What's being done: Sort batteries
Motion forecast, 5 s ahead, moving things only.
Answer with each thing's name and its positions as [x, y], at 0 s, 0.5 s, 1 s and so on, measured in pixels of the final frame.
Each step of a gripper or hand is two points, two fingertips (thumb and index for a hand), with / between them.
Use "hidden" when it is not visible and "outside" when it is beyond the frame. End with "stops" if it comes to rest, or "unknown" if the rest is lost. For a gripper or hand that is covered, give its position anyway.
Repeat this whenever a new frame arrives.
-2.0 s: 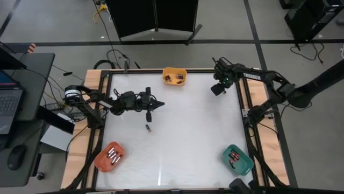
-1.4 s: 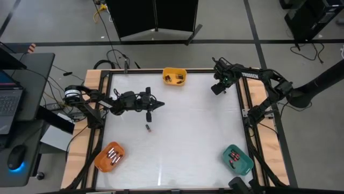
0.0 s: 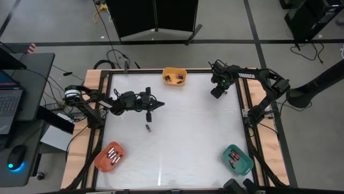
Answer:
silver battery: [225, 92] hidden hidden [185, 91] [182, 96] [182, 96] [183, 96] [183, 96] [176, 105] hidden hidden
robot's left gripper: [165, 104]/[165, 104] [165, 104]/[165, 104] [168, 101]/[168, 101] [176, 97]/[177, 98] [180, 95]/[180, 102] [186, 97]/[185, 103] [186, 98]/[185, 101] [186, 98]/[185, 100] [178, 104]/[177, 106] [155, 123]/[154, 125] [134, 147]/[135, 149]
robot's right gripper: [220, 92]/[222, 90] [219, 91]/[220, 90] [196, 83]/[197, 82] [184, 91]/[184, 89] [182, 96]/[182, 94] [182, 96]/[182, 94] [182, 96]/[182, 94] [182, 95]/[184, 89] [188, 93]/[189, 89] [180, 96]/[180, 96] [175, 101]/[175, 100]

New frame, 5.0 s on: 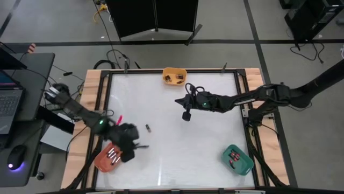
robot's left gripper: [135, 146]/[136, 148] [114, 157]/[115, 159] [107, 161]/[108, 163] [108, 160]/[109, 162] [106, 160]/[109, 163] [109, 163]/[112, 167] [135, 147]/[135, 147] [148, 134]/[148, 134] [154, 129]/[154, 129] [156, 120]/[155, 123] [160, 115]/[158, 120]
robot's right gripper: [176, 100]/[176, 100] [174, 100]/[174, 100] [174, 102]/[174, 102] [174, 103]/[174, 103] [174, 104]/[174, 104] [174, 105]/[174, 104] [175, 113]/[175, 112] [175, 115]/[175, 115] stops

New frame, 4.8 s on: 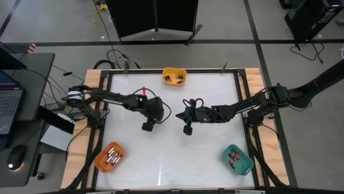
human hand: outside outside outside outside [151, 189]/[152, 181] [151, 183]/[153, 174] [150, 180]/[154, 171] [150, 180]/[155, 169] [150, 180]/[154, 170] [145, 175]/[145, 164] [144, 175]/[144, 164]
robot's left gripper: [160, 117]/[158, 122] [159, 115]/[158, 119] [160, 112]/[160, 114] [167, 85]/[167, 86] [173, 76]/[173, 77] [172, 76]/[172, 77] [171, 76]/[171, 77] [170, 75]/[170, 78] [172, 72]/[172, 74] [168, 64]/[168, 64] [166, 67]/[166, 67]
robot's right gripper: [176, 116]/[176, 115] [177, 117]/[177, 116] [178, 118]/[178, 118] [181, 120]/[181, 120] [184, 117]/[184, 117] [184, 110]/[184, 110] [184, 108]/[185, 108] [185, 106]/[185, 106] [185, 104]/[185, 104] [185, 103]/[185, 103] [184, 101]/[184, 101]

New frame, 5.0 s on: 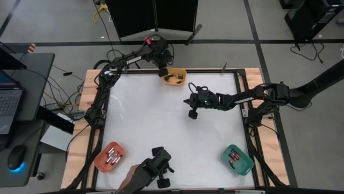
human hand: [144, 175]/[144, 164] [141, 178]/[141, 168] [139, 178]/[139, 169] outside outside outside outside outside outside outside outside
robot's left gripper: [166, 67]/[166, 67] [164, 70]/[164, 70] [164, 70]/[164, 70] [166, 64]/[166, 64] [164, 71]/[164, 72] [154, 87]/[154, 88] [142, 93]/[142, 93] [144, 99]/[144, 99] [144, 102]/[144, 103] [137, 102]/[138, 102] [134, 102]/[134, 102]
robot's right gripper: [184, 101]/[184, 101] [184, 101]/[184, 101] [184, 102]/[184, 102] [183, 100]/[183, 100] [182, 95]/[182, 95] [183, 95]/[183, 95] [191, 94]/[191, 94] [198, 95]/[198, 95] [200, 96]/[200, 96] [204, 96]/[204, 96] [210, 98]/[210, 98]

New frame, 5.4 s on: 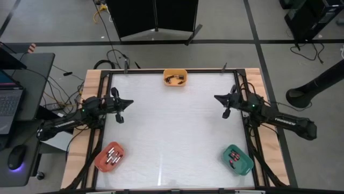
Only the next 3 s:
human hand: outside outside outside outside outside [12, 185]/[3, 173] [23, 163]/[10, 149]

